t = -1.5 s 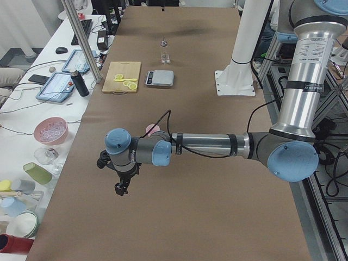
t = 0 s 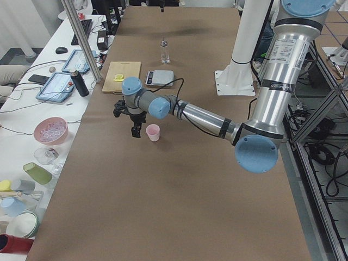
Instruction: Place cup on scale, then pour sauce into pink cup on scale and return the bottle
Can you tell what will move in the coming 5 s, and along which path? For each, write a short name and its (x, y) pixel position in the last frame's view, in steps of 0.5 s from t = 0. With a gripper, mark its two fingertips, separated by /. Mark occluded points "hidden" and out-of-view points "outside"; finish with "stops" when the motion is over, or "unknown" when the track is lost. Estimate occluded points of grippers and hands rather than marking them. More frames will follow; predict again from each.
pink cup: (153, 132) (153, 132) (153, 132) (153, 132) (153, 132) (153, 132) (153, 132) (151, 126) (148, 115) (153, 97) (162, 75)
robot's left gripper: (139, 137)/(144, 123) (146, 130)/(150, 116) (148, 136)/(152, 123) (147, 144)/(151, 130) (149, 142)/(151, 130) (151, 140)/(153, 130) (153, 139)/(155, 132) (154, 136)/(154, 135) (150, 124)/(150, 124) (152, 97)/(152, 97) (164, 78)/(163, 78)

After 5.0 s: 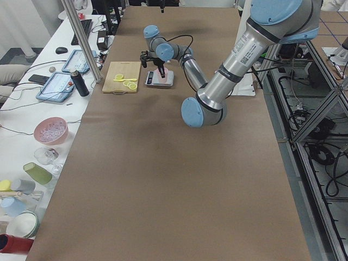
robot's left gripper: (164, 78)/(164, 77) (165, 72)/(165, 71) (164, 72)/(164, 72) (165, 71)/(165, 71) (165, 71)/(165, 71) (165, 73)/(164, 67) (164, 77)/(164, 67) (159, 80)/(159, 70) (151, 94)/(155, 83) (144, 109)/(150, 97) (143, 113)/(150, 101)
robot's right gripper: (164, 11)/(165, 7) (164, 12)/(165, 7) (164, 12)/(165, 7) (164, 12)/(165, 7) (164, 12)/(165, 7) (164, 11)/(164, 7) (162, 9)/(162, 4) (166, 7)/(166, 2) (168, 7)/(167, 3) (169, 11)/(165, 7) (173, 15)/(168, 11)

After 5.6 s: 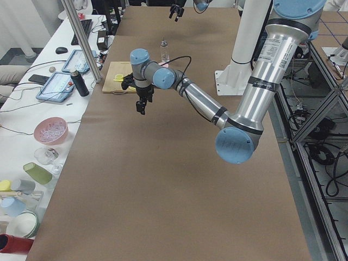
robot's right gripper: (176, 22)/(170, 19) (177, 30)/(171, 26) (179, 36)/(174, 33) (181, 42)/(175, 38) (182, 45)/(175, 41) (181, 46)/(175, 42) (178, 50)/(172, 44) (177, 51)/(171, 46) (176, 52)/(170, 46) (174, 53)/(169, 47) (172, 53)/(167, 48)

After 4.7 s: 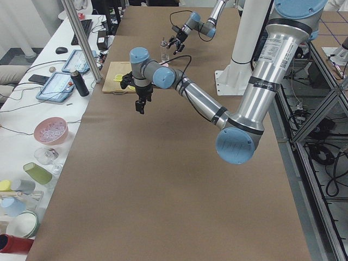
robot's right gripper: (173, 54)/(167, 48) (171, 53)/(166, 47) (170, 54)/(165, 48) (170, 55)/(165, 49) (168, 54)/(163, 48) (167, 56)/(162, 50) stops

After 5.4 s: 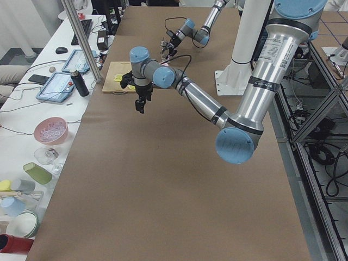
clear glass sauce bottle: (165, 52) (164, 51) (163, 50) (163, 50) (161, 44) (160, 39) (162, 39) (163, 41) (163, 42) (163, 43) (161, 45)
robot's left gripper: (142, 113)/(149, 102) (142, 113)/(149, 102) (142, 113)/(149, 102) (142, 113)/(149, 102) (141, 115)/(148, 103) (137, 128)/(147, 117) (138, 153)/(148, 140) (139, 168)/(150, 154) (140, 173)/(150, 158) (144, 177)/(151, 160) (145, 182)/(150, 164)
robot's right gripper: (165, 58)/(160, 53) (165, 58)/(160, 53) (164, 57)/(160, 53) (161, 55)/(158, 51) (159, 51)/(155, 45) (160, 45)/(156, 39) (162, 46)/(158, 39) stops

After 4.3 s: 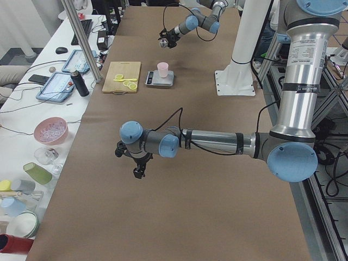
clear glass sauce bottle: (164, 42) (162, 44) (160, 46) (159, 48) (159, 49) (159, 49) (159, 49) (159, 49) stops
robot's left gripper: (144, 176)/(151, 159) (145, 180)/(150, 162) (144, 183)/(149, 165) (143, 185)/(147, 166) (143, 185)/(147, 166) (142, 186)/(147, 167) (142, 186)/(146, 167) stops
robot's right gripper: (164, 46)/(158, 39) (163, 47)/(158, 40) (161, 48)/(156, 42) (159, 49)/(154, 43) (158, 49)/(153, 43) (159, 48)/(154, 43) (159, 47)/(154, 42) stops

